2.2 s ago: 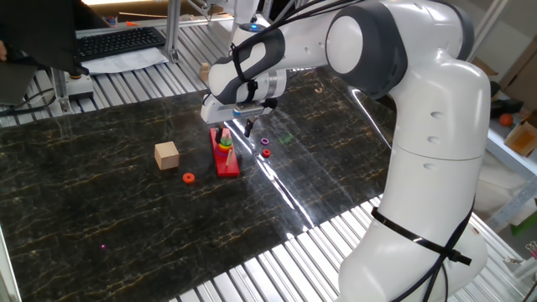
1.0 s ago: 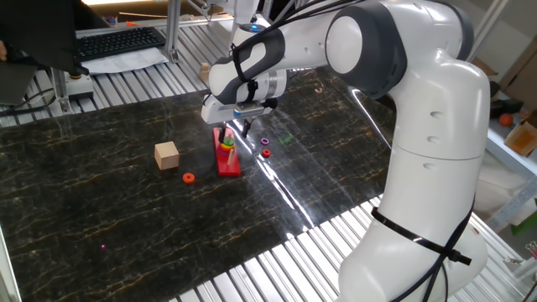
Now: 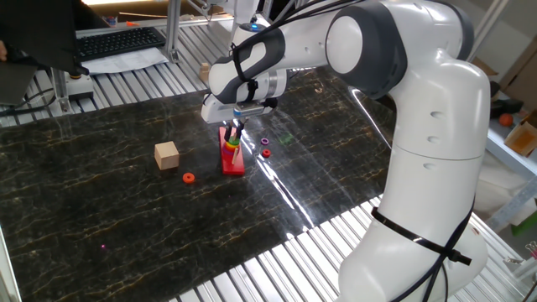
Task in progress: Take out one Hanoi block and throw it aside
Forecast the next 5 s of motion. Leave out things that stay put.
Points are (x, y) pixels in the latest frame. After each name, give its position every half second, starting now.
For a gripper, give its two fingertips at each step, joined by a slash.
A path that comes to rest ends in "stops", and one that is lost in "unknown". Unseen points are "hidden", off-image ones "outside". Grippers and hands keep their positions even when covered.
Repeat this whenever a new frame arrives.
green ring: (234, 141) (234, 141) (234, 139) (233, 136) (233, 134) (235, 131) (234, 129) (226, 126) (216, 122) (209, 126) (204, 132)
gripper: (245, 138)/(220, 144) (236, 139)/(229, 141) (235, 137)/(229, 139) (235, 136)/(228, 137) (235, 132)/(228, 133) (236, 129)/(229, 131) (236, 127)/(229, 128) (229, 125)/(221, 127) (218, 120)/(210, 121) (209, 122)/(202, 123) (204, 129)/(196, 129)

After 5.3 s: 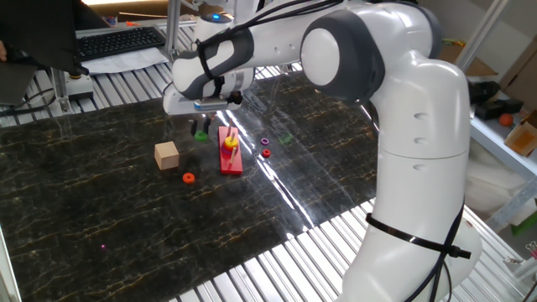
green ring: (201, 136) (199, 141) (199, 142) (200, 143) (199, 143) (197, 148) stops
gripper: (203, 133)/(196, 134) (201, 138)/(193, 139) (202, 140)/(194, 141) (202, 141)/(194, 142) (202, 141)/(194, 142) (202, 141)/(194, 142) (202, 141)/(194, 142) (211, 138)/(183, 141) (214, 126)/(184, 129) (228, 117)/(199, 122) (242, 113)/(213, 118)

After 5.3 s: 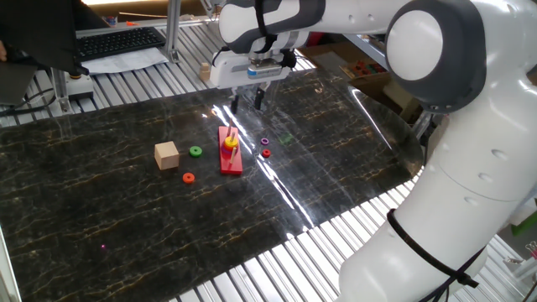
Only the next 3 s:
gripper: (242, 113)/(213, 118) (242, 113)/(213, 118) (242, 113)/(221, 116) (243, 111)/(243, 111) (234, 107)/(234, 107) (237, 110)/(237, 110) (242, 106)/(242, 106)

